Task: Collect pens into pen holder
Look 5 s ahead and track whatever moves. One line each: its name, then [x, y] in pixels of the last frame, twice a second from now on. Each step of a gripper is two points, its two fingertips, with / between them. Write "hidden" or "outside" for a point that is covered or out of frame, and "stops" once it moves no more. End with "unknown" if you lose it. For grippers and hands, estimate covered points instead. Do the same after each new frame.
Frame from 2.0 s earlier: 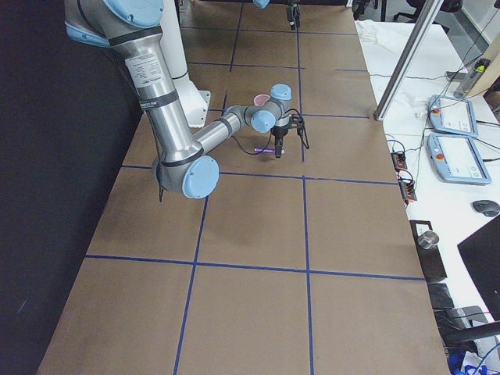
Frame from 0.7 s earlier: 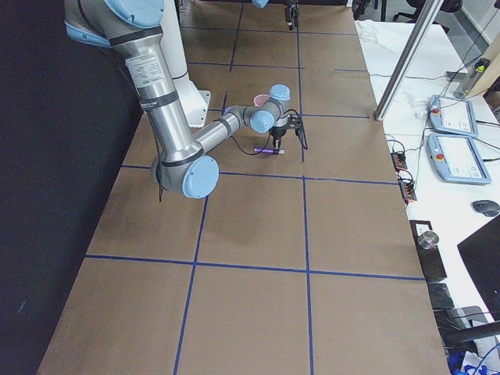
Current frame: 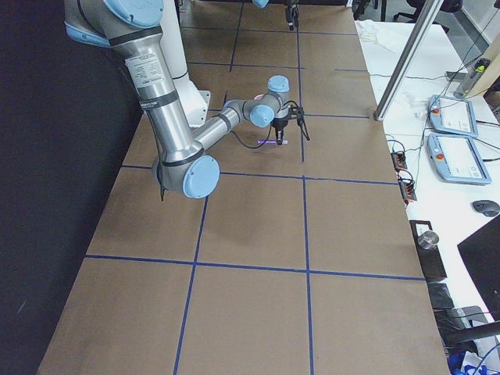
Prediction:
purple pen: [273, 142] [283, 110] [284, 80] [276, 80] [273, 84] [273, 89] [270, 94] [267, 100] [264, 105] hidden hidden
robot's left gripper: [296, 28]/[291, 32] [296, 25]/[292, 30] [297, 25]/[292, 31] [297, 27]/[293, 32] [297, 28]/[293, 33] [297, 28]/[293, 34] [297, 29]/[293, 35] [297, 29]/[293, 35] [298, 27]/[294, 33] [300, 17]/[296, 24] [300, 2]/[297, 10]
robot's right gripper: [279, 142]/[279, 144] [289, 108]/[289, 111] [290, 76]/[291, 80] [281, 72]/[283, 75] [278, 78]/[279, 81] [277, 84]/[279, 86] [271, 87]/[273, 89] [268, 79]/[272, 87] [265, 71]/[274, 83] [278, 91]/[286, 104] [303, 136]/[310, 154]

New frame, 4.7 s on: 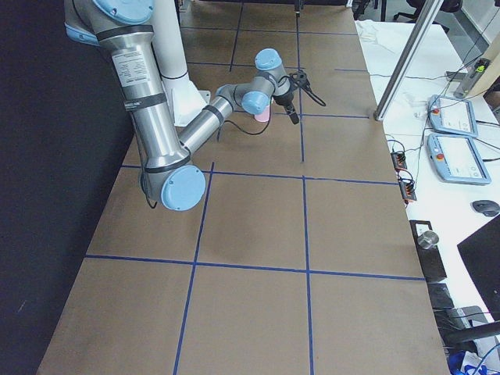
robot's left gripper: [300, 10]/[297, 18] outside/[296, 4] outside outside outside outside outside outside outside stops
robot's right gripper: [289, 108]/[296, 123] [311, 160]/[319, 179] [313, 209]/[320, 232] [302, 242]/[307, 268] [293, 250]/[292, 279] [286, 241]/[281, 270] [283, 242]/[278, 271] [281, 246]/[276, 275] [279, 248]/[274, 277] stops

